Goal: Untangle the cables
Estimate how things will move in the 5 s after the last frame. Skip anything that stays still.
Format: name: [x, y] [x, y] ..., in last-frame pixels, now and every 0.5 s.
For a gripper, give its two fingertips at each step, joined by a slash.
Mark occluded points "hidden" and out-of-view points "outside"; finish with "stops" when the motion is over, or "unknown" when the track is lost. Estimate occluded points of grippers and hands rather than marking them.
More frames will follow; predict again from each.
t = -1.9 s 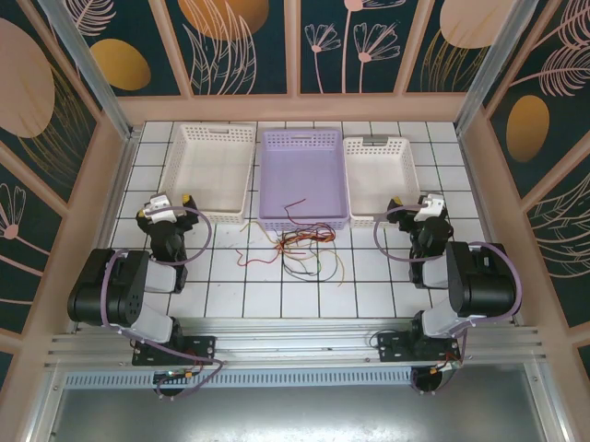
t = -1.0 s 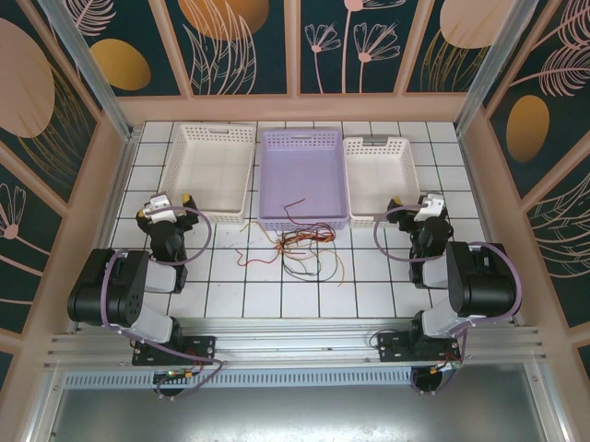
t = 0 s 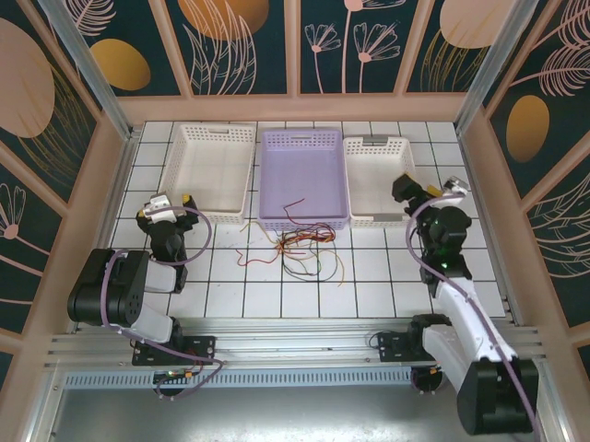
red cable: [306, 238] [306, 238] [306, 238] [306, 238] [307, 239] [306, 239] [304, 239] [301, 237] [301, 237] [296, 237] [296, 231]
robot's left gripper: [150, 206]/[182, 196] [150, 206]/[182, 196] [150, 206]/[182, 196] [140, 200]/[173, 187] [147, 184]/[176, 165] [155, 195]/[184, 178] [159, 198]/[187, 182] [162, 198]/[191, 183] [165, 198]/[194, 184] [167, 198]/[195, 184] [172, 198]/[199, 185]
robot's right gripper: [404, 173]/[427, 186] [358, 190]/[388, 199] [312, 219]/[343, 214] [296, 224]/[327, 216] [300, 243]/[330, 238] [312, 243]/[341, 243] [310, 237]/[332, 239] [310, 235]/[325, 237] [312, 237]/[326, 239] [307, 231]/[317, 232] [309, 229]/[309, 229]

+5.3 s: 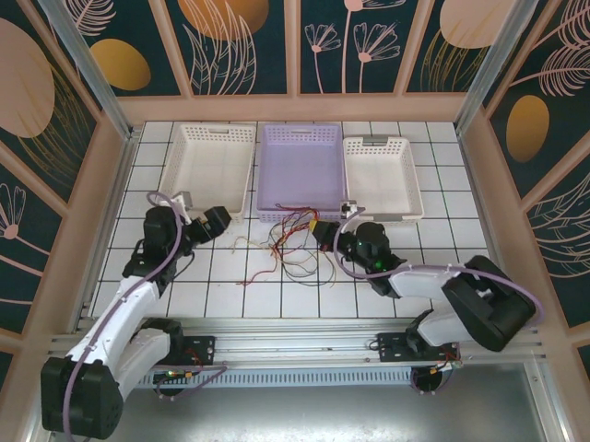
tangled multicolored cable bundle: [290, 242] [290, 241] [290, 239] [290, 237] [291, 238] [295, 239] [302, 243] [310, 241] [311, 234] [308, 234] [305, 237]
red cable: [296, 227] [296, 225] [296, 223] [296, 220] [298, 222] [304, 223] [309, 225] [314, 221] [314, 213] [310, 213] [307, 217]
robot's left gripper: [207, 221]/[227, 211] [254, 234]/[271, 233] [280, 256]/[296, 261] [286, 253]/[292, 255] [287, 256]/[287, 256] [291, 254]/[291, 254] [303, 267]/[303, 267] [311, 267]/[311, 267] [300, 263]/[311, 273] [288, 245]/[304, 257] [288, 242]/[303, 253]
robot's right gripper: [313, 222]/[313, 222] [315, 216]/[315, 216] [313, 216]/[313, 216] [314, 214]/[314, 214] [315, 217]/[319, 217] [300, 247]/[308, 242] [299, 238]/[306, 236] [310, 226]/[311, 226] [311, 218]/[312, 218] [304, 226]/[305, 225] [301, 230]/[302, 229]

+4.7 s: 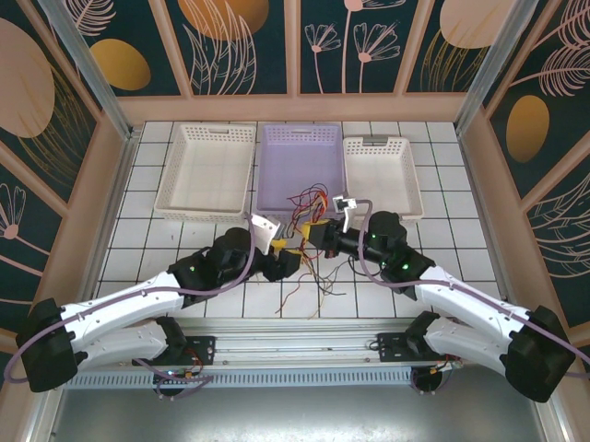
tangled multicolored cable bundle: [307, 236] [304, 238] [301, 240] [295, 240] [297, 238] [295, 237] [289, 235] [290, 234] [296, 233] [301, 233] [298, 220]
red cable: [309, 215] [306, 218] [303, 220] [299, 219] [300, 217] [298, 215] [292, 213] [293, 213] [299, 213] [303, 213] [298, 199]
robot's left gripper: [286, 243]/[301, 253] [294, 244]/[302, 250] [299, 251]/[299, 251] [290, 252]/[290, 252] [293, 246]/[293, 246] [293, 244]/[293, 244] [281, 238]/[281, 238] [294, 245]/[294, 245] [297, 243]/[297, 243] [296, 241]/[296, 241] [297, 240]/[308, 247]
robot's right gripper: [303, 227]/[304, 226] [300, 230]/[301, 230] [300, 232]/[301, 231] [299, 233]/[308, 228] [299, 240]/[306, 236] [300, 236]/[300, 236] [319, 224]/[319, 224] [302, 233]/[311, 228] [291, 221]/[303, 218] [295, 221]/[300, 220] [294, 209]/[294, 209]

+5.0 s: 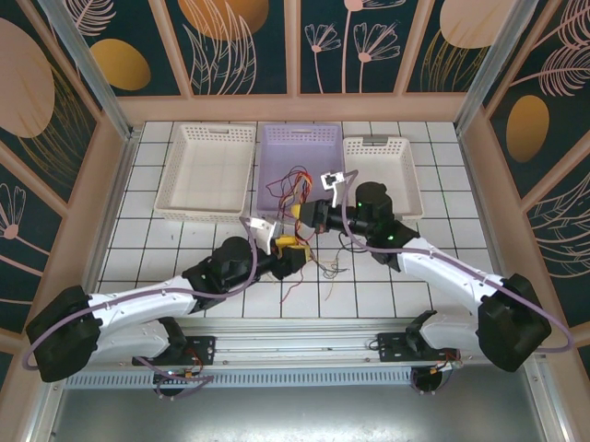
tangled multicolored cable bundle: [298, 220] [294, 214] [303, 215] [304, 231] [263, 225] [262, 230] [275, 236] [281, 240] [285, 244] stops
red cable: [298, 199] [295, 194] [308, 193] [311, 209] [265, 204] [261, 209] [273, 216] [281, 221] [287, 226] [288, 228] [287, 232]
robot's left gripper: [297, 240]/[308, 248] [306, 249]/[315, 255] [308, 252]/[308, 252] [302, 265]/[302, 265] [279, 253]/[280, 253] [278, 254]/[279, 255] [285, 263]/[286, 263] [288, 266]/[288, 267] [292, 271]/[292, 271] [294, 274]/[294, 275] [295, 275]/[295, 275]
robot's right gripper: [294, 208]/[294, 208] [291, 201]/[291, 201] [309, 194]/[310, 194] [314, 215]/[315, 215] [320, 234]/[332, 235] [307, 236]/[319, 238] [302, 207]/[313, 211] [303, 200]/[313, 199] [302, 248]/[310, 239] [297, 259]/[306, 248] [294, 254]/[306, 240]

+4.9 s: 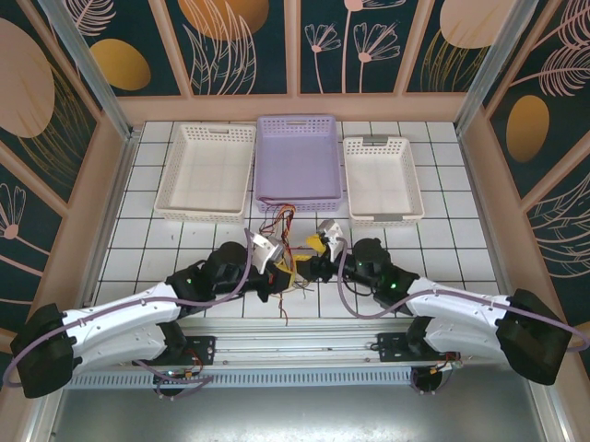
tangled multicolored cable bundle: [284, 248] [285, 249] [297, 241] [306, 232] [302, 227] [282, 219] [271, 216] [280, 226] [293, 239] [302, 250] [302, 250]
red cable: [287, 231] [289, 234] [309, 225] [331, 216] [339, 210] [386, 195] [408, 182] [377, 172] [335, 162] [302, 156] [299, 164]
robot's left gripper: [295, 275]/[295, 275] [296, 276]/[296, 277] [294, 269]/[295, 269] [284, 248]/[284, 248] [264, 229]/[265, 230] [238, 219]/[238, 220] [228, 221]/[229, 221] [255, 238]/[256, 239] [267, 251]/[268, 251] stops
robot's right gripper: [294, 256]/[306, 241] [297, 250]/[303, 242] [318, 230]/[318, 230] [374, 209]/[374, 209] [397, 202]/[397, 202] [444, 200]/[444, 200] [469, 195]/[469, 195] [430, 160]/[430, 160] [369, 135]/[369, 135] [337, 136]/[337, 136] [318, 147]/[322, 147]

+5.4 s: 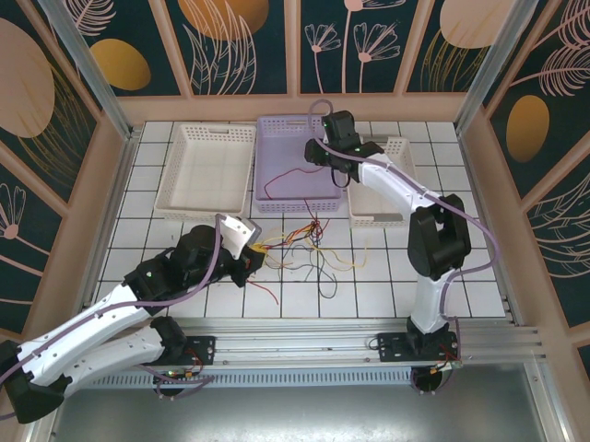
tangled multicolored cable bundle: [302, 250] [297, 242] [290, 234] stops
red cable: [300, 170] [300, 170] [300, 170] [300, 170] [300, 170] [299, 170] [296, 169] [287, 169] [298, 152] [298, 147] [288, 160]
purple basket: [298, 162] [298, 162] [298, 162] [298, 162] [298, 162] [299, 162] [296, 163] [283, 168] stops
robot's left gripper: [265, 251]/[266, 251] [265, 250]/[265, 251] [251, 239]/[252, 239] stops
robot's right gripper: [311, 151]/[322, 152] [316, 163]/[331, 164] [323, 187]/[341, 189] [314, 171]/[333, 177] [310, 167]/[327, 174] [310, 166]/[320, 170] [309, 166]/[309, 166] [290, 168]/[290, 168] [316, 146]/[316, 146] [313, 148]/[313, 148] [290, 170]/[290, 170]

